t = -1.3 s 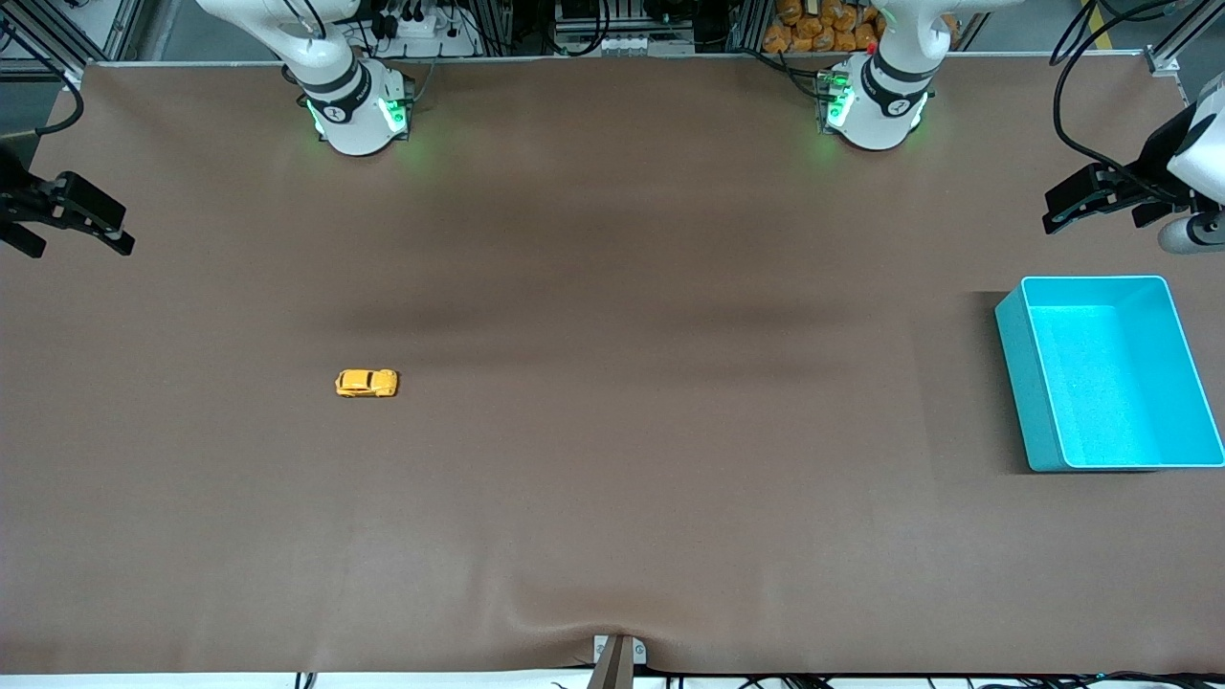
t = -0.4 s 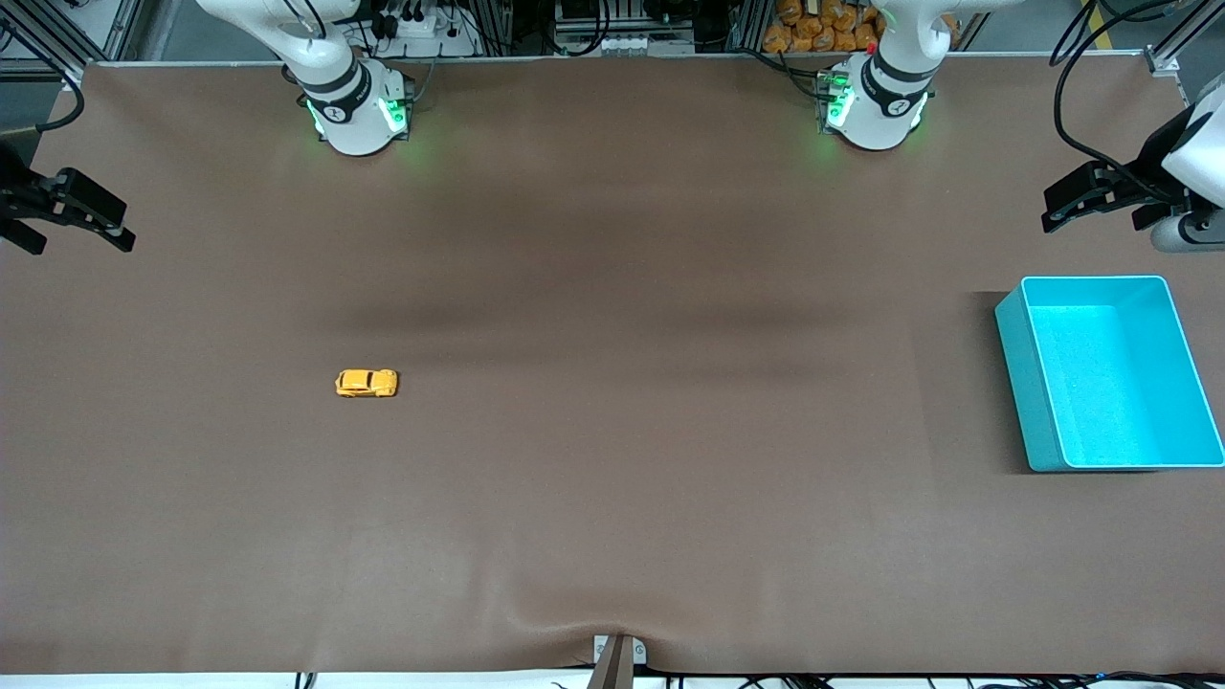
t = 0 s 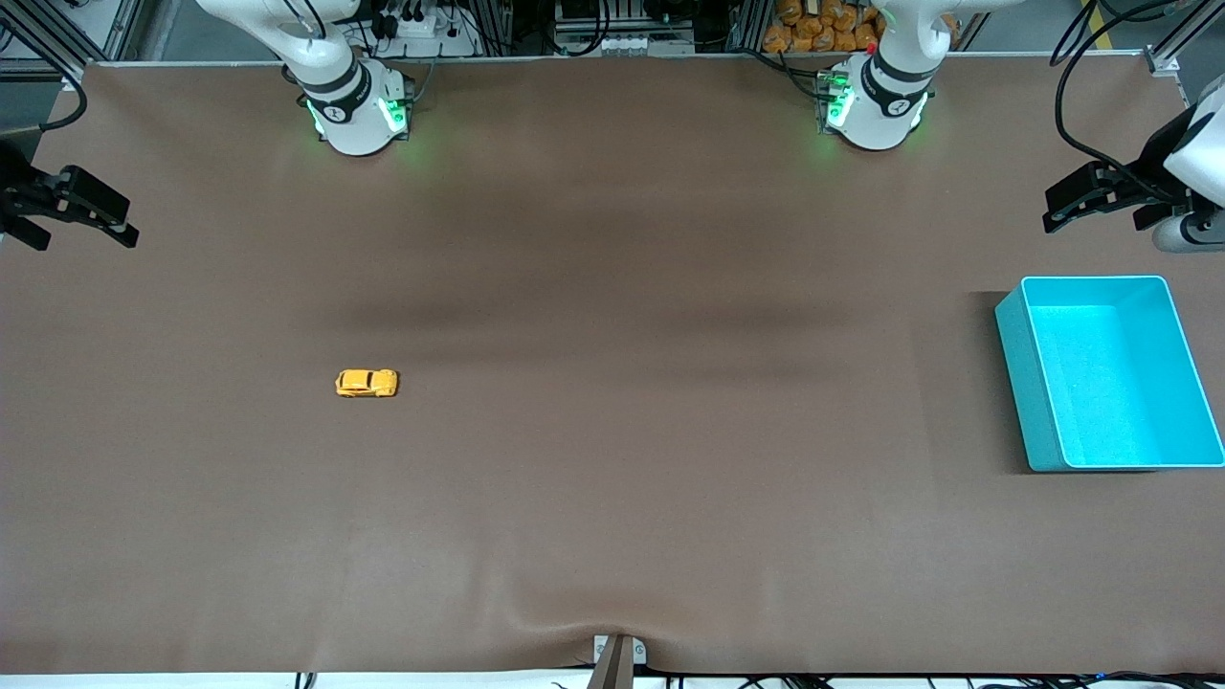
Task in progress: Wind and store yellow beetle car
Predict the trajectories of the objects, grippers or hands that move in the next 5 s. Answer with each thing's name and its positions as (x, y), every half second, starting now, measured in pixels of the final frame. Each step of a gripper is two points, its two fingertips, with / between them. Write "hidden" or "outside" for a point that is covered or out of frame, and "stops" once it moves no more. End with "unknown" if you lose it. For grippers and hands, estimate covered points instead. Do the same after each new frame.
robot's left gripper: (1050, 225)/(1133, 223) (1042, 230)/(1124, 228) (1041, 239)/(1121, 237) (1039, 240)/(1118, 238) (1040, 240)/(1120, 238) (1074, 243)/(1153, 237) (1079, 244)/(1158, 238) (1079, 244)/(1157, 238) (1078, 244)/(1156, 238) (1076, 244)/(1154, 238) (1068, 258)/(1145, 253)
robot's right gripper: (51, 243)/(133, 240) (49, 243)/(130, 240) (37, 242)/(119, 241) (46, 247)/(126, 246) (37, 246)/(119, 246) (37, 240)/(119, 239) (48, 242)/(131, 233) (84, 275)/(164, 247) (169, 314)/(230, 261) (258, 344)/(293, 286) (308, 357)/(333, 302)

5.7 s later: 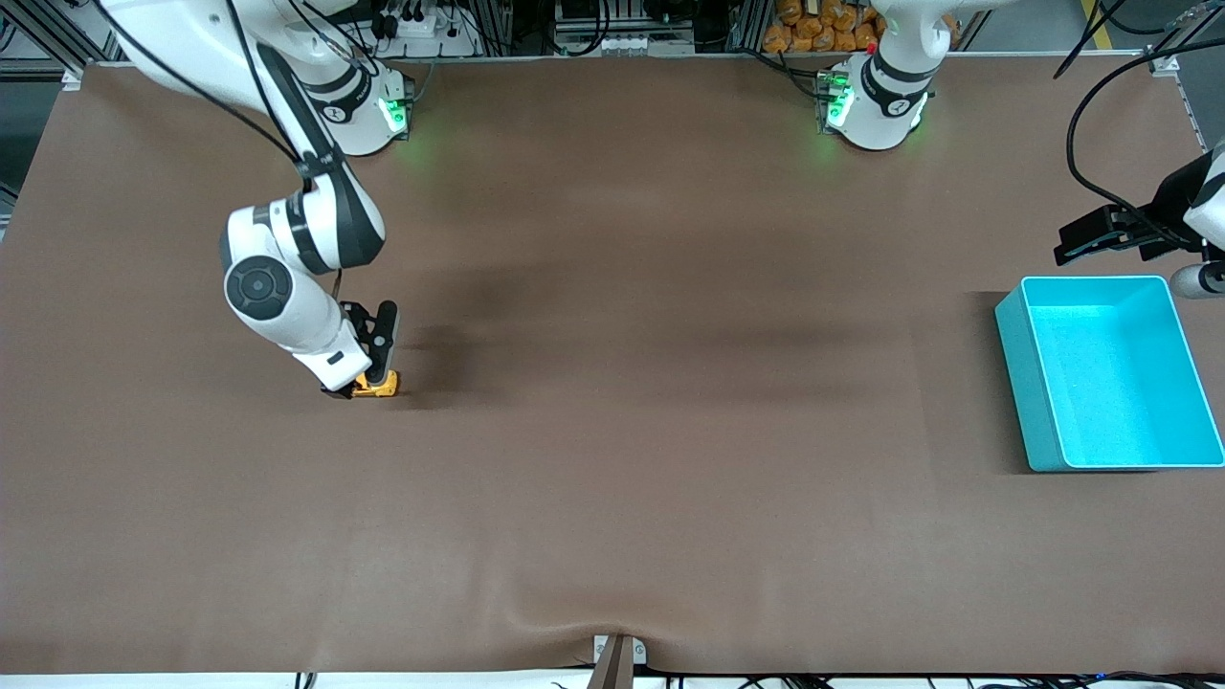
yellow beetle toy car: (366, 383) (366, 383) (365, 384) (360, 387) (348, 388) (335, 389) (310, 389) (286, 389) (273, 389) (272, 387) (356, 392)
robot's right gripper: (355, 385)/(365, 340) (360, 401)/(368, 359) (358, 400)/(364, 368) (359, 398)/(364, 376) (349, 399)/(355, 376) (329, 399)/(335, 377) (311, 399)/(316, 376) (278, 399)/(284, 377) (267, 400)/(273, 379) (267, 399)/(273, 375) (189, 394)/(206, 342)

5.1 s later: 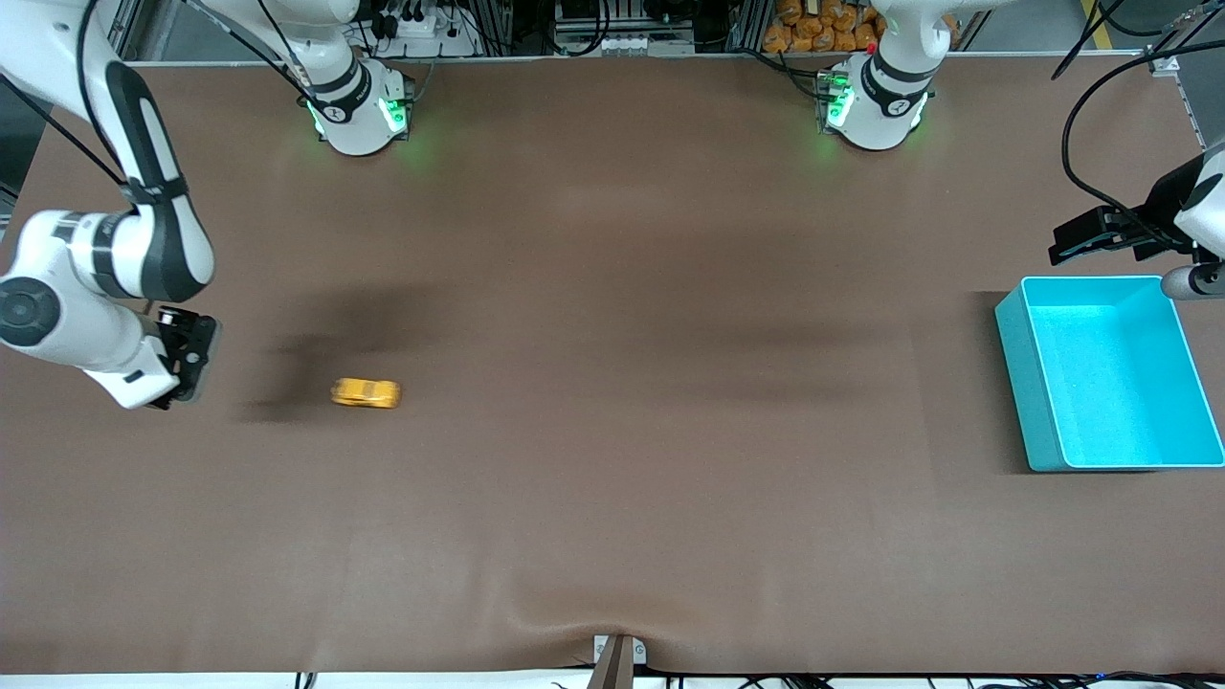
yellow beetle toy car: (366, 392) (584, 398) (802, 403) (982, 408) (982, 408) (982, 408) (982, 408) (982, 408) (981, 408) (970, 407) (960, 406)
robot's left gripper: (1055, 257)/(1132, 253) (1055, 257)/(1132, 253) (1052, 257)/(1129, 253) (1038, 258)/(1113, 254) (1022, 294)/(1080, 263) (1003, 347)/(1029, 293) (1009, 409)/(1002, 352) (1017, 439)/(989, 387) (985, 439)/(961, 391) (996, 436)/(972, 389) (988, 426)/(975, 403)
robot's right gripper: (182, 392)/(199, 340) (163, 388)/(183, 335) (153, 394)/(175, 340) (114, 423)/(149, 367) (65, 431)/(122, 376) (11, 401)/(96, 368) outside/(50, 347) outside/(38, 346) outside/(44, 336) outside/(19, 306) outside/(37, 278)

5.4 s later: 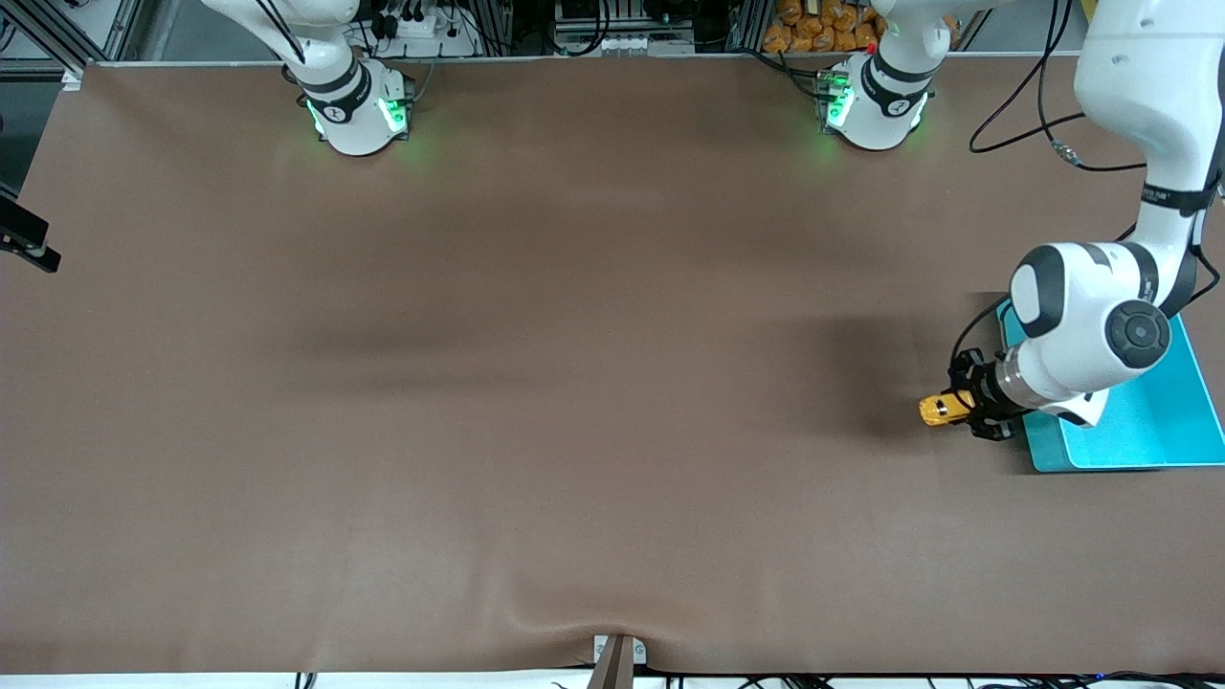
yellow beetle toy car: (951, 406) (1004, 389) (1057, 373) (1094, 363) (1098, 366) (1102, 369) (1101, 371) (1091, 371) stops
robot's left gripper: (957, 420)/(946, 395) (984, 395)/(982, 368) (1050, 384)/(1055, 358) (1114, 383)/(1126, 360) (1120, 370)/(1144, 359) (1111, 366)/(1137, 363) (1081, 372)/(1106, 370) (1068, 375)/(1104, 371) (1111, 383)/(1171, 380) (1120, 356)/(1191, 355) (1079, 323)/(1151, 322)
robot's right gripper: outside/(54, 265) outside/(48, 251) outside/(70, 253) outside/(74, 253) outside/(66, 254) outside/(73, 254) outside/(83, 254) outside/(79, 254) outside/(79, 254) stops

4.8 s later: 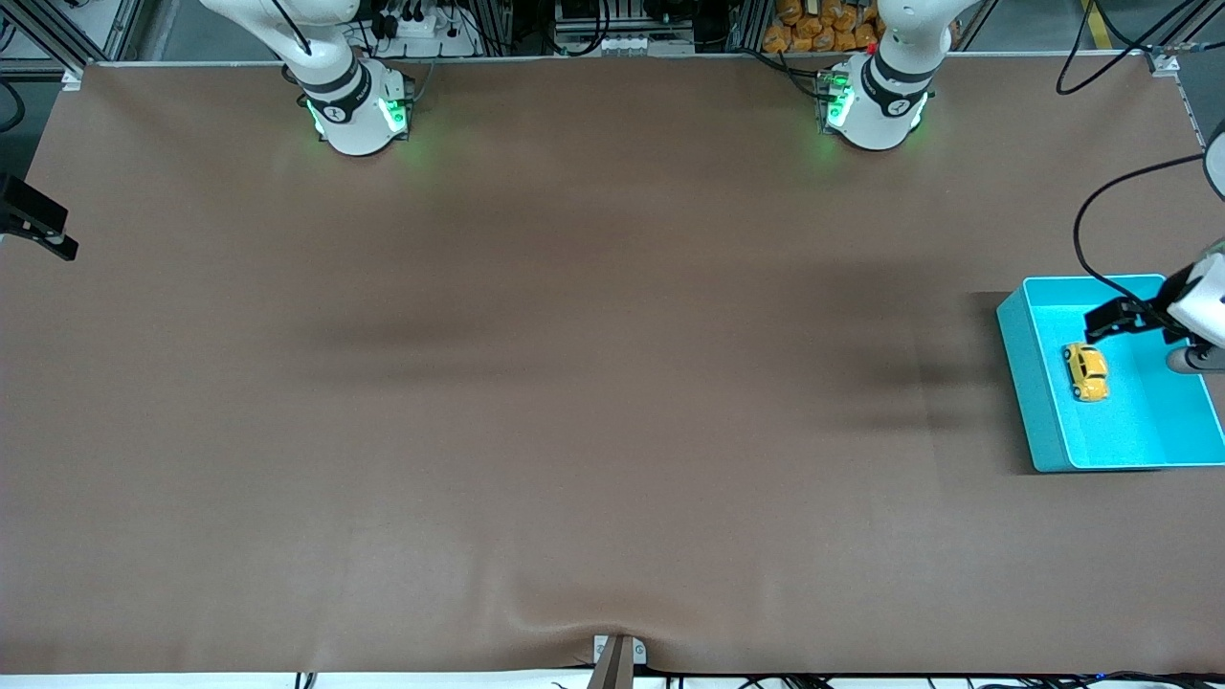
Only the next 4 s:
robot's left gripper: (1090, 338)/(1161, 338) (1053, 295)/(1129, 293) (1028, 242)/(1106, 244) (1039, 215)/(1121, 219) (1046, 207)/(1129, 211) (1049, 208)/(1132, 212) (1046, 212)/(1128, 216) (1053, 212)/(1136, 217) (1056, 212)/(1138, 217)

